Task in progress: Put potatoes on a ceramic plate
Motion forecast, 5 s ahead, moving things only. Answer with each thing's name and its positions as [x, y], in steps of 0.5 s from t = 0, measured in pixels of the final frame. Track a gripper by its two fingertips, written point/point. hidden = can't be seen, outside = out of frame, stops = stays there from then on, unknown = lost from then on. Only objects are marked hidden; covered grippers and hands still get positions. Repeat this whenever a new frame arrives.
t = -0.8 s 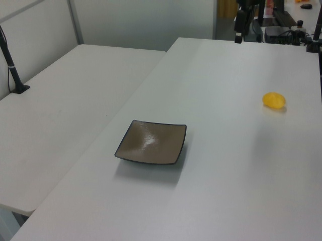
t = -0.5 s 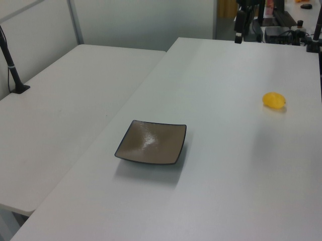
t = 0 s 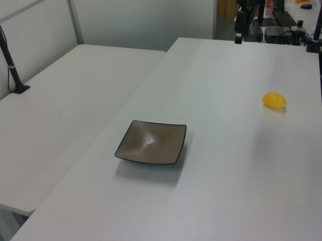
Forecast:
yellow potato: [274, 100] [274, 100] [274, 100] [274, 100] [274, 100] [274, 100] [274, 100] [274, 100] [276, 100] [275, 96] [268, 80]
gripper: [244, 36]/[238, 44] [255, 43]/[252, 51] [275, 54]/[276, 64] [281, 72]/[284, 83] [273, 87]/[274, 99] [272, 86]/[269, 97] [274, 89]/[269, 99] [278, 88]/[273, 98] [279, 92]/[274, 102] [278, 97]/[274, 105] [270, 82]/[267, 89]

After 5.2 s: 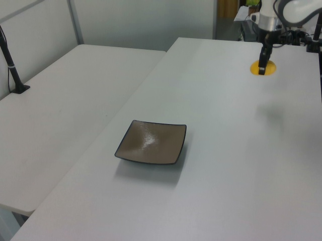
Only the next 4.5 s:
yellow potato: [263, 68] [245, 47] [213, 59] [169, 92] [159, 122] [149, 143] stops
gripper: [264, 67]/[261, 74] [246, 49]/[243, 54] [213, 61]/[210, 67] [172, 91]/[167, 97] [160, 122]/[155, 129] [159, 131]/[153, 142] [160, 112]/[153, 122] [202, 65]/[195, 74] [258, 36]/[251, 44] [249, 39]/[244, 47]

